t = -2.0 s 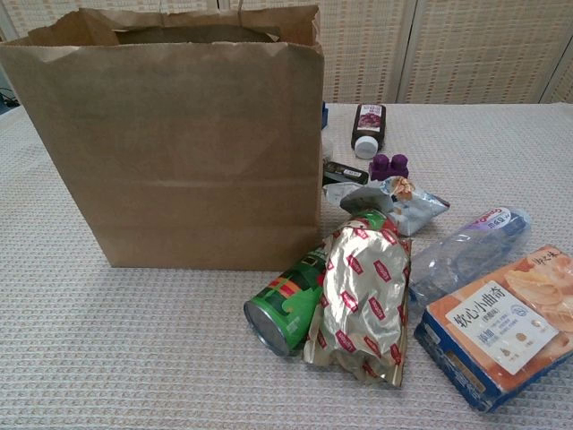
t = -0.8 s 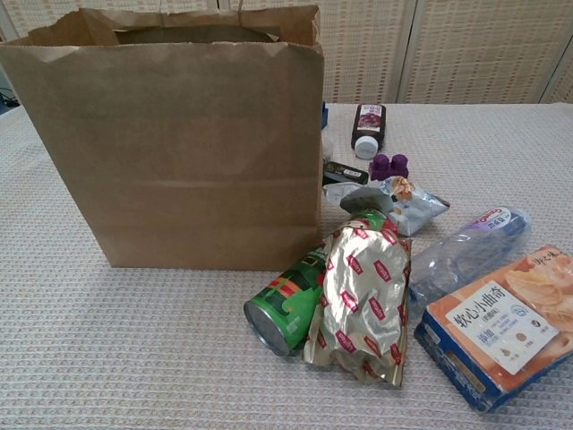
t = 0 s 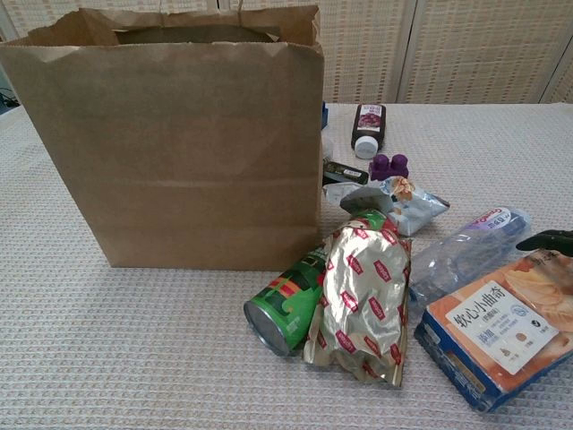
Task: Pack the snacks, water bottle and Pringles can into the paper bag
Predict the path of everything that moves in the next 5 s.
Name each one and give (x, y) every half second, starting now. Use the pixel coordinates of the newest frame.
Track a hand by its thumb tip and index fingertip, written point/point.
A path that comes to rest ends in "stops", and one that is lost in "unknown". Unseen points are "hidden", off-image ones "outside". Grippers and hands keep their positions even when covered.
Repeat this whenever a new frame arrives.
orange and blue cookie box: (512, 324) (512, 342) (512, 347) (511, 349) (507, 353) (507, 354) (506, 356) (502, 358) (502, 358) (502, 349) (513, 268)
right five-fingered robot hand: (571, 340)/(517, 247) (571, 360)/(513, 266) (564, 349)/(503, 258) (549, 362)/(483, 270) (566, 384)/(481, 273) (562, 397)/(469, 286) (552, 404)/(458, 291) (545, 414)/(445, 298) (553, 423)/(447, 307) (538, 401)/(448, 294) (552, 313)/(491, 214)

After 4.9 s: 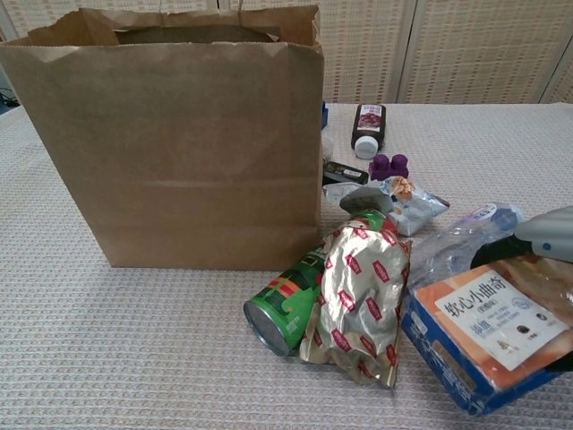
orange and blue cookie box: (507, 324) (528, 142) hidden (279, 2) (223, 2) (194, 3) hidden hidden hidden hidden hidden
right five-fingered robot hand: (546, 368)/(472, 271) (564, 190)/(534, 85) outside outside outside (190, 16)/(184, 0) (208, 5)/(196, 0) outside (471, 83)/(430, 0) (510, 224)/(433, 139) (503, 300)/(421, 217)

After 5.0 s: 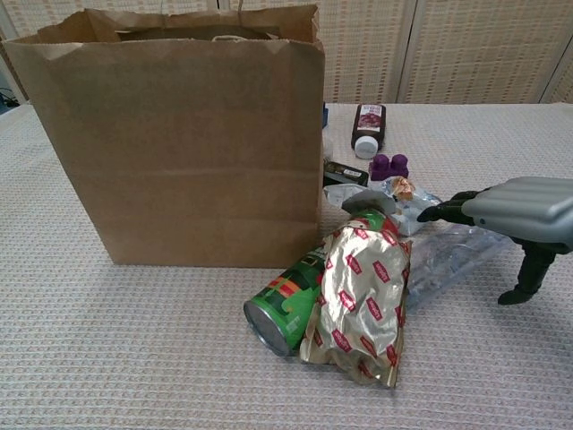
clear plastic water bottle: (457, 255) (481, 252) (510, 151) (562, 7) hidden (303, 3) (275, 1) (220, 10) (237, 16) hidden hidden
gold foil Lipton pouch: (359, 303) (355, 305) (408, 315) (462, 327) stops
right five-fingered robot hand: (500, 301)/(419, 219) (494, 277)/(450, 229) (519, 177)/(497, 141) outside outside outside outside (172, 9)/(179, 0) (197, 2)/(184, 0) outside (496, 106)/(437, 13)

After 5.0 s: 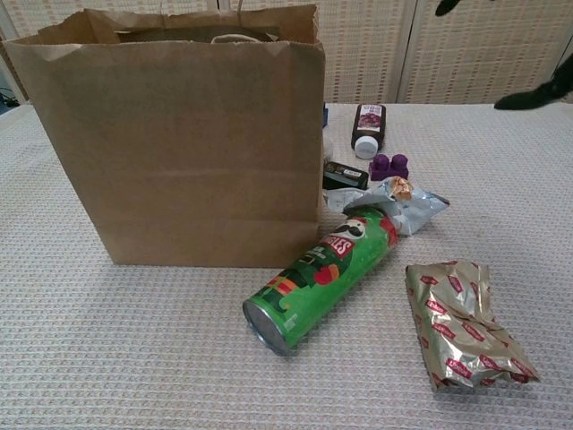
gold foil Lipton pouch: (463, 328) (463, 328) (463, 328) (462, 326) (488, 333) (514, 202) hidden (279, 1) (242, 12) (215, 27) hidden
right five-fingered robot hand: (496, 106)/(437, 13) (551, 289)/(434, 193) (546, 374)/(410, 285) (521, 388)/(396, 301) (514, 356)/(445, 322) (533, 228)/(467, 181) outside outside (219, 34)/(201, 0) (233, 20)/(201, 0) outside

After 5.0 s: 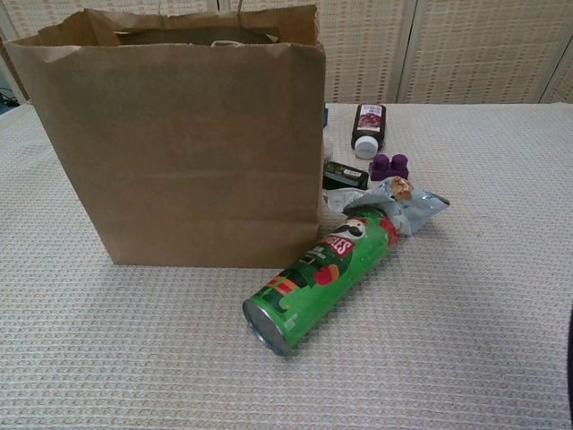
pale blue snack bag: (390, 204) (390, 204) (390, 204) (388, 204) (403, 200) (452, 103) hidden hidden (262, 2) (244, 18) hidden
right five-fingered robot hand: outside (478, 164)/(428, 75) (445, 224)/(399, 148) (412, 239)/(372, 171) (404, 224)/(379, 167) (435, 123)/(433, 62) outside outside outside (220, 10)/(220, 0) (253, 4)/(233, 0)

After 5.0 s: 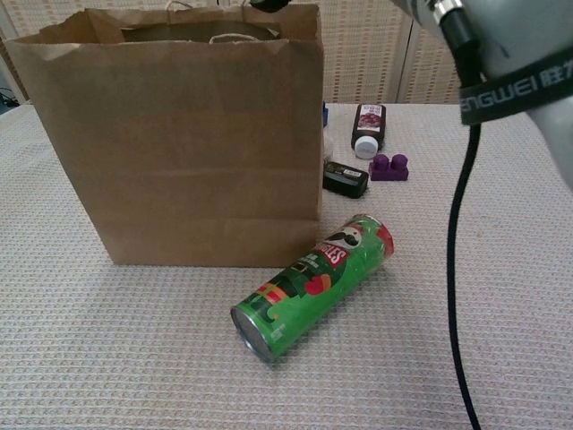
green Pringles can: (312, 287) (312, 287) (312, 287) (312, 287) (312, 287) (310, 287) (334, 307) (422, 215) (501, 31) hidden (273, 2)
right five-fingered robot hand: (253, 4)/(233, 0) (401, 71)/(361, 15) (474, 221)/(381, 133) (437, 316)/(329, 227) (383, 331)/(288, 246) (353, 335)/(272, 255) (357, 335)/(307, 282) (440, 244)/(396, 186) (500, 65)/(483, 0) outside outside

